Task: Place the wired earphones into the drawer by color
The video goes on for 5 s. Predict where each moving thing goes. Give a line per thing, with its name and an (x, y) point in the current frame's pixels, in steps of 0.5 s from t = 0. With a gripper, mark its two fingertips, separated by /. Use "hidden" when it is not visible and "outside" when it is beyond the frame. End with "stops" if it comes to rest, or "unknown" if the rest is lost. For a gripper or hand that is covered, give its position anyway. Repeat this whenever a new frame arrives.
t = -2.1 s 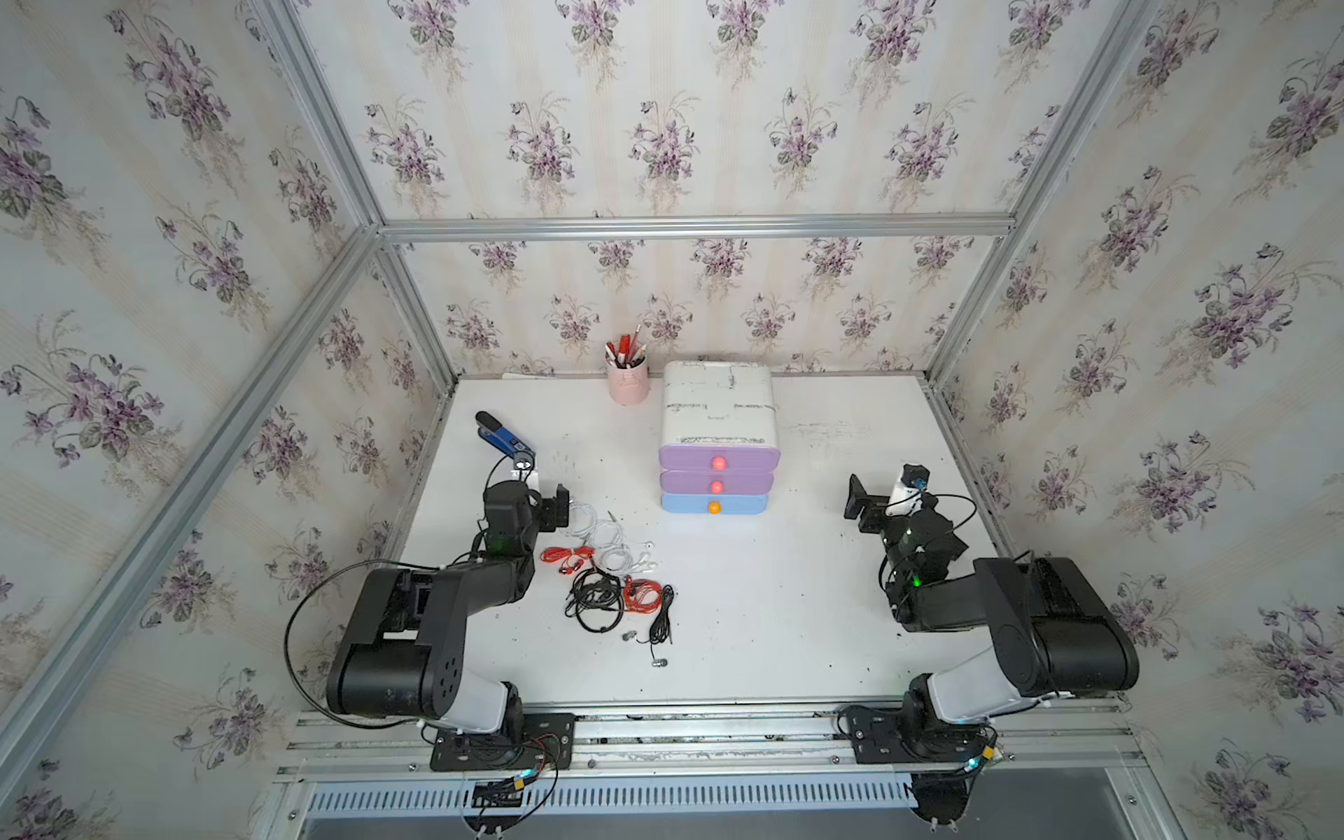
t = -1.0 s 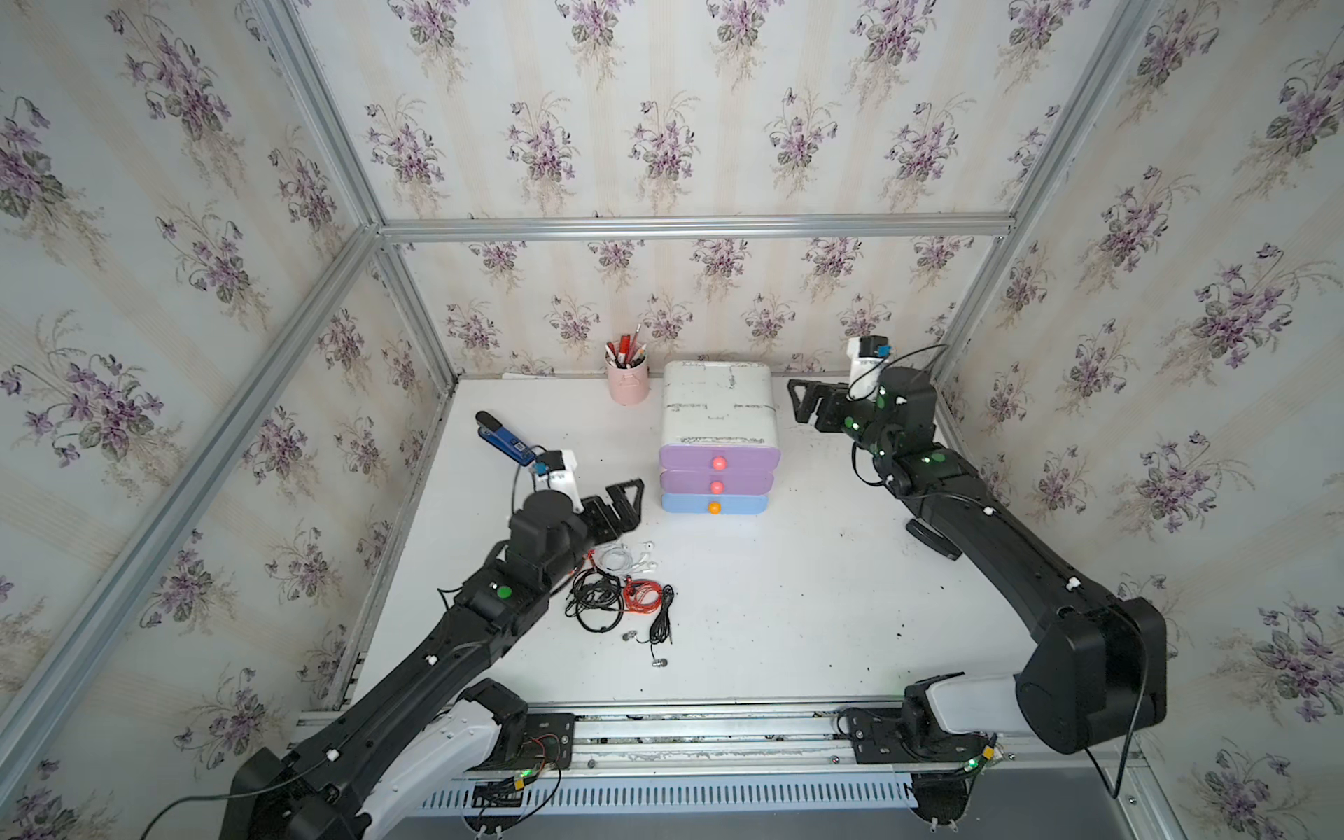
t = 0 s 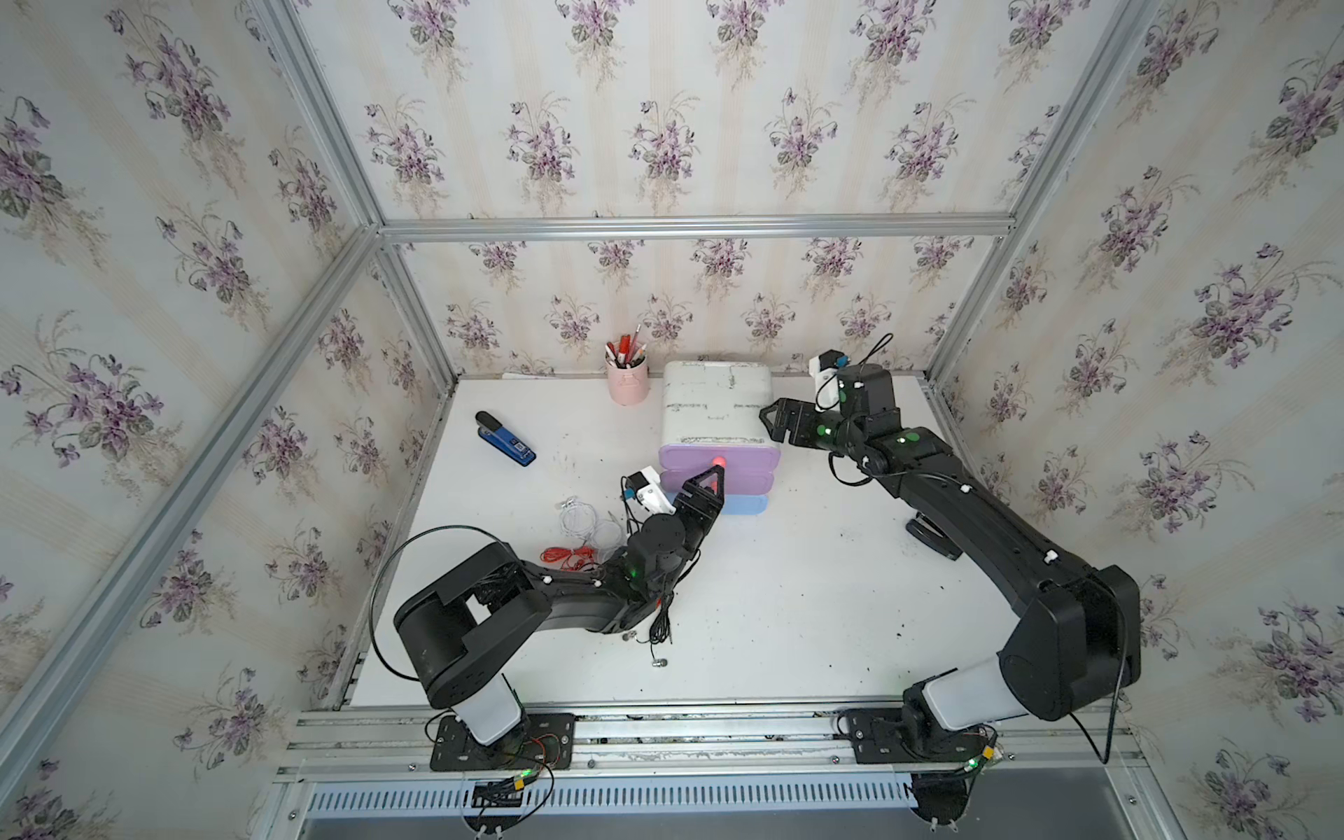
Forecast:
purple drawer with pink knob: (720, 445) (720, 445) (722, 448) (728, 462) (736, 481) (743, 495) stops
robot's left gripper: (712, 488)/(722, 469) (719, 468)/(725, 455) (722, 465)/(726, 460) (731, 494)/(735, 489) (738, 531)/(743, 527) (746, 543)/(751, 538) (743, 549)/(748, 544) (743, 563)/(756, 550) (723, 575)/(751, 553) (581, 560)/(620, 533) (545, 545)/(599, 523)
robot's right gripper: (762, 413)/(803, 420) (760, 420)/(800, 426) (759, 422)/(800, 428) (760, 413)/(802, 419) (758, 419)/(800, 425) (756, 419)/(797, 426) (752, 413)/(791, 422) (752, 411)/(792, 420) (752, 411)/(793, 420) (756, 395)/(799, 401) (719, 427)/(764, 421)

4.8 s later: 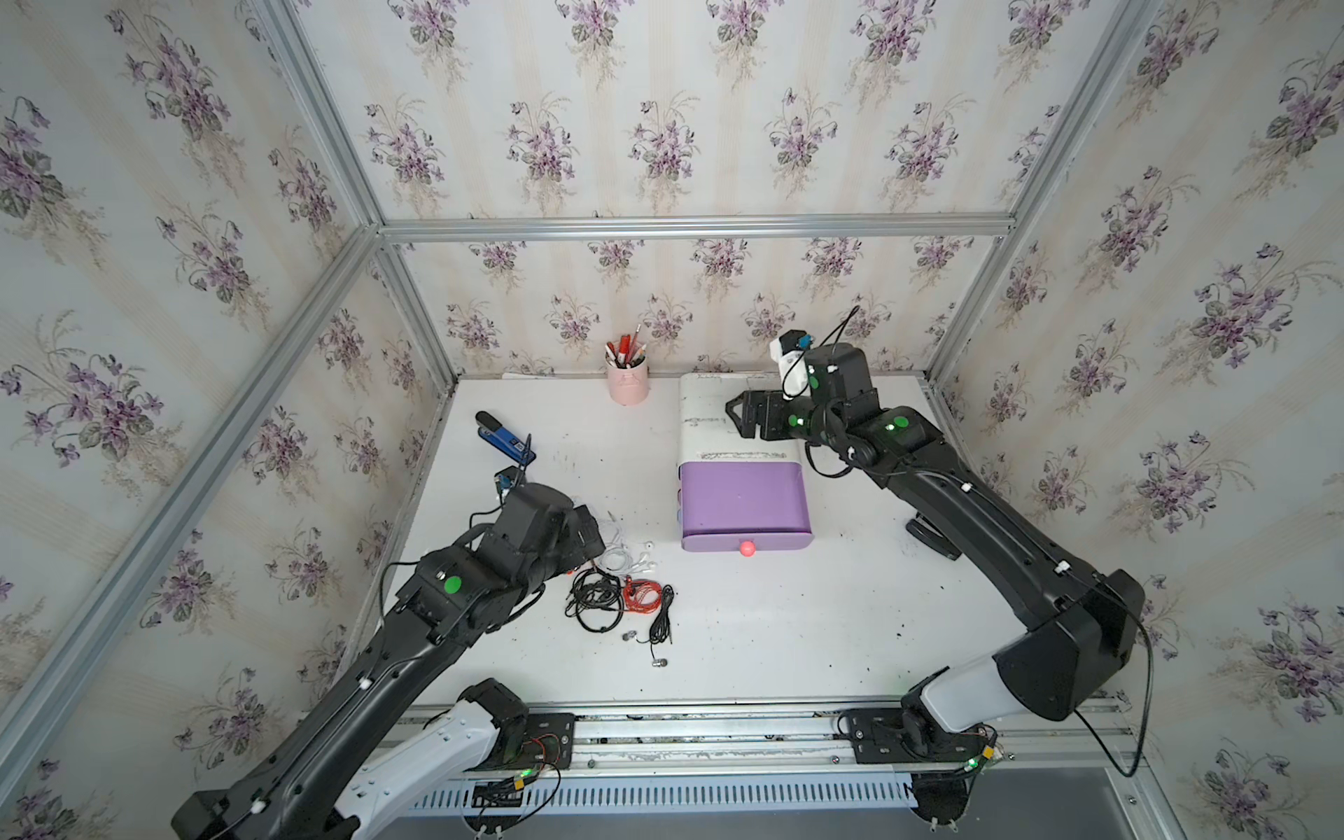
coiled white earphones: hidden (575, 519) hidden (575, 519) (575, 519) (576, 519) (580, 521) (584, 511) (576, 471) (586, 475) (593, 484)
robot's left gripper: (541, 548)/(596, 523) (563, 561)/(615, 548) (569, 541)/(615, 529) (549, 523)/(584, 512) (552, 526)/(580, 518) (553, 534)/(579, 527) (562, 528)/(568, 527) (568, 512)/(570, 512) (548, 472)/(550, 472) (568, 482)/(571, 481) (574, 487)/(577, 486)
robot's right gripper: (727, 408)/(772, 405) (675, 527)/(716, 507) (664, 556)/(706, 539) (668, 551)/(708, 535) (668, 544)/(709, 529) (669, 546)/(710, 531) (670, 550)/(712, 534) (665, 535)/(707, 518) (659, 490)/(700, 478) (608, 475)/(643, 466) (600, 488)/(627, 481)

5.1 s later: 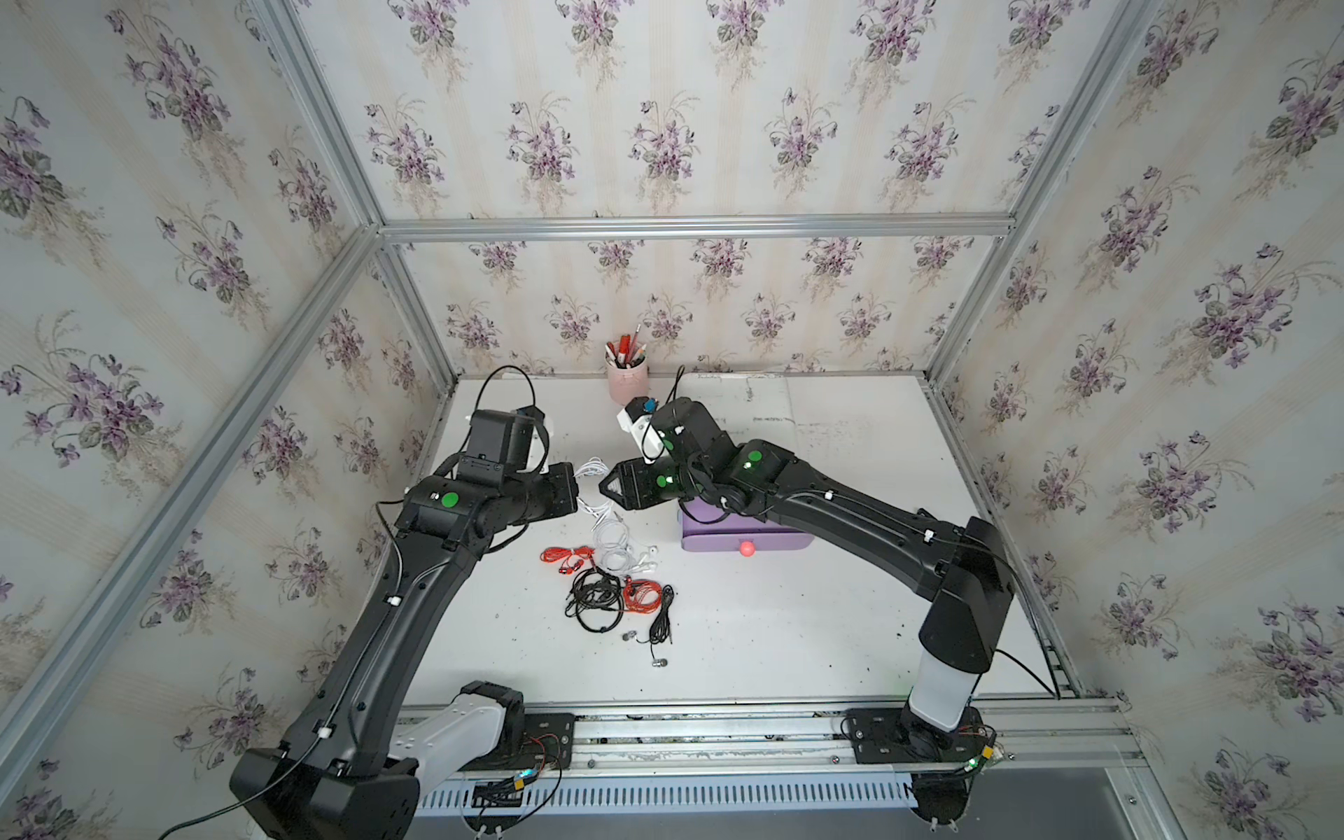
coiled white earphones: (594, 485) (604, 484) (653, 479) (758, 483) (773, 495) (775, 504) stops
robot's left gripper: (575, 489)/(578, 488) (582, 487)/(585, 486) (566, 479)/(613, 472) (571, 488)/(617, 480) (571, 496)/(617, 487) (575, 501)/(620, 492) (574, 503)/(621, 493) (576, 492)/(615, 492) (586, 518)/(618, 525) (584, 530)/(611, 538) (593, 533)/(607, 537)
robot's right gripper: (601, 488)/(624, 481) (612, 483)/(614, 482) (667, 461)/(669, 460) (775, 480)/(778, 480) (790, 490)/(792, 490) (785, 497)/(794, 498) (780, 481)/(804, 482) (785, 461)/(810, 461) stops

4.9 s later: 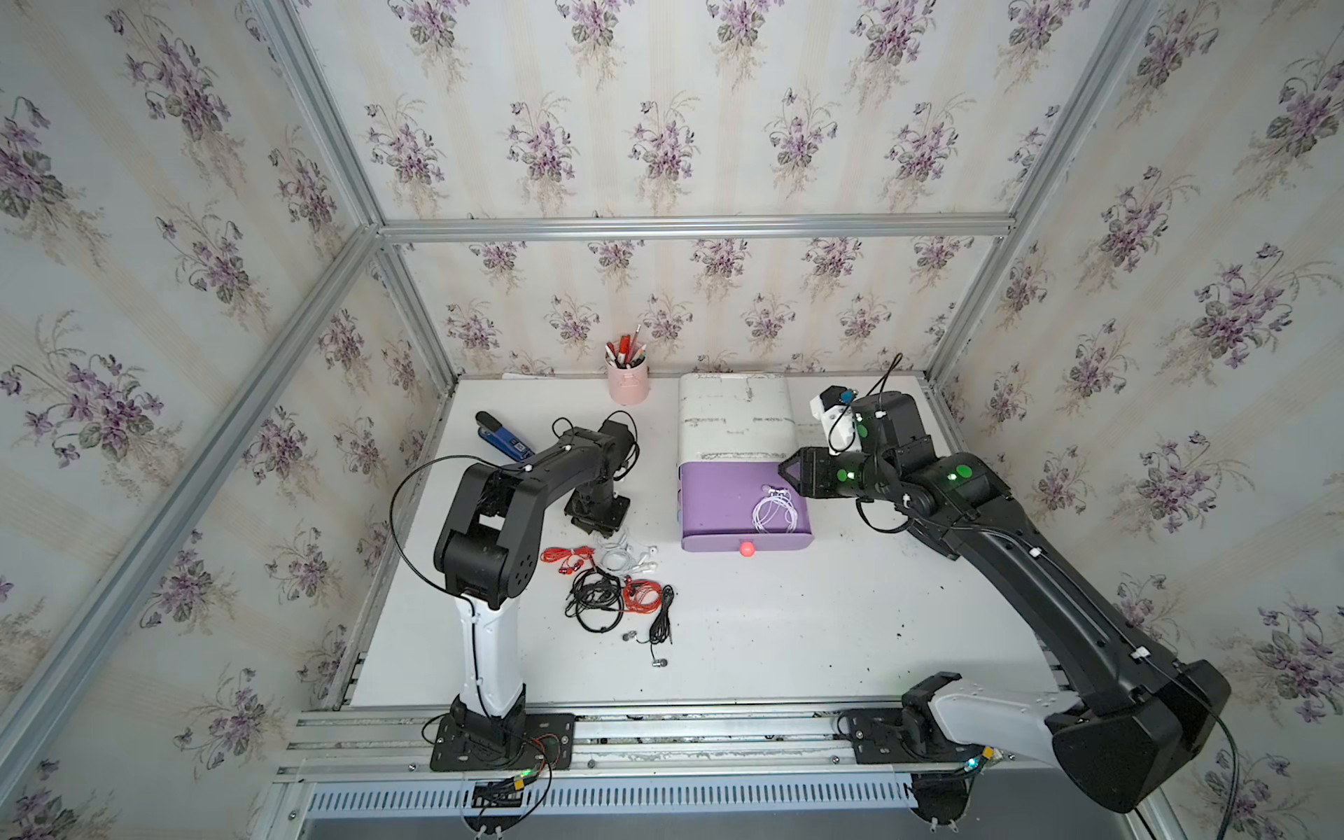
coiled white earphones: (611, 538) (611, 533) (608, 491) (604, 448) (598, 455) (601, 502) (603, 521) (603, 521) (607, 525) (601, 521) (609, 445)
robot's left gripper: (592, 532)/(607, 537) (598, 535)/(604, 537) (595, 509)/(597, 510) (583, 435)/(587, 435) (591, 433)/(595, 434) (582, 464)/(617, 470) (607, 501)/(631, 505) (615, 519)/(637, 523) (619, 526)/(631, 528) (613, 520)/(614, 521) (607, 450)/(608, 450)
robot's right gripper: (780, 469)/(803, 469) (779, 465)/(801, 465) (781, 466)/(802, 466) (776, 454)/(799, 454) (743, 438)/(765, 431) (712, 446)/(734, 438) (721, 465)/(745, 459) (722, 472)/(746, 466) (723, 475)/(747, 468) (724, 472)/(748, 466) (727, 452)/(751, 444)

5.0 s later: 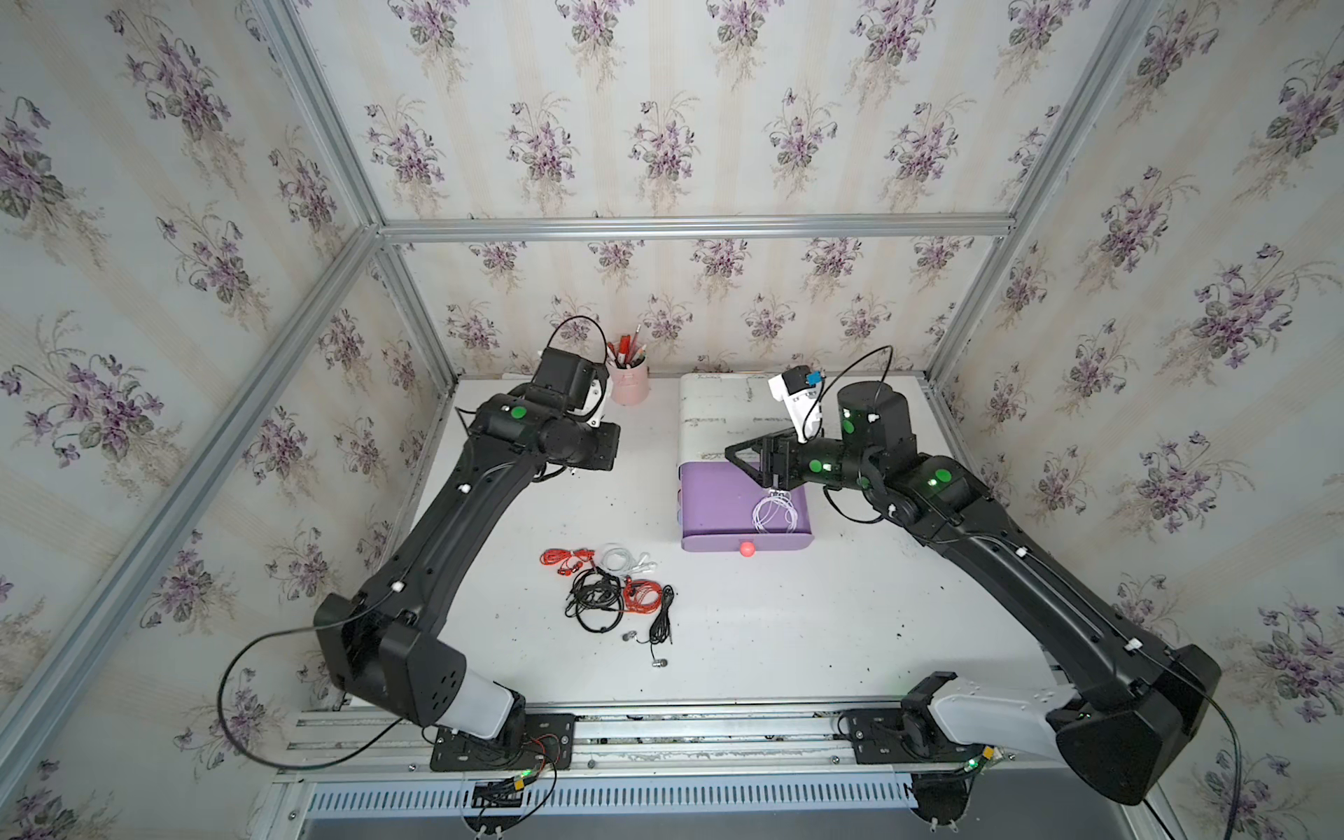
coiled white earphones: (609, 445) (632, 448) (652, 450) (656, 451) (659, 451) (659, 449) (655, 447) (671, 446) (704, 456) (727, 482) (735, 502)
robot's left gripper: (607, 450)/(608, 450) (637, 449)/(637, 449) (659, 450)/(659, 450) (662, 452)/(663, 452) (665, 452)/(665, 452) (665, 449)/(666, 449) (665, 454)/(666, 454) (648, 451)/(671, 447) (608, 457)/(647, 454) (608, 490)/(647, 485) (606, 518)/(647, 512)
robot's right gripper: (727, 452)/(751, 444) (721, 460)/(737, 451) (693, 472)/(703, 466) (666, 460)/(673, 455) (651, 465)/(655, 458) (644, 456)/(646, 453) (644, 453)/(644, 452) (658, 445)/(659, 445) (735, 463)/(738, 462) (758, 485)/(761, 484) (752, 498)/(756, 497)

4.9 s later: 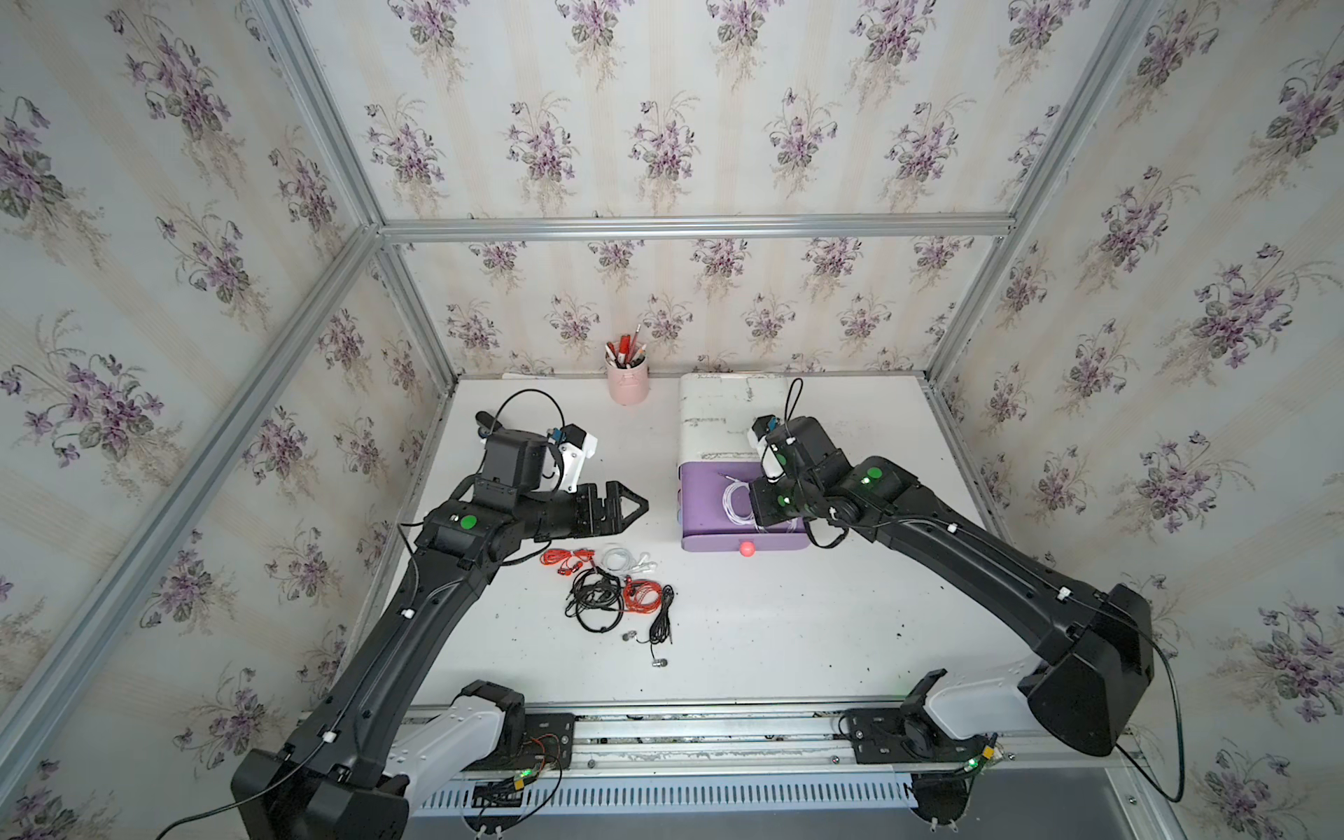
coiled white earphones: (619, 561) (619, 561) (619, 561) (619, 561) (619, 561) (619, 559) (609, 533) (581, 515) stops
robot's left gripper: (607, 511)/(647, 505) (598, 525)/(642, 520) (603, 532)/(636, 547) (595, 543)/(624, 558) (596, 546)/(619, 559) (603, 550)/(615, 557) (605, 524)/(609, 526) (591, 456)/(597, 458) (574, 492)/(604, 503) (578, 528)/(603, 536) (583, 521)/(603, 528)
robot's right gripper: (753, 496)/(756, 495) (744, 493)/(766, 487) (747, 469)/(771, 462) (747, 481)/(771, 474) (747, 485)/(770, 478) (744, 486)/(767, 478) (742, 479)/(765, 472) (736, 452)/(761, 444) (719, 457)/(743, 448) (716, 468)/(740, 460) (716, 475)/(739, 466)

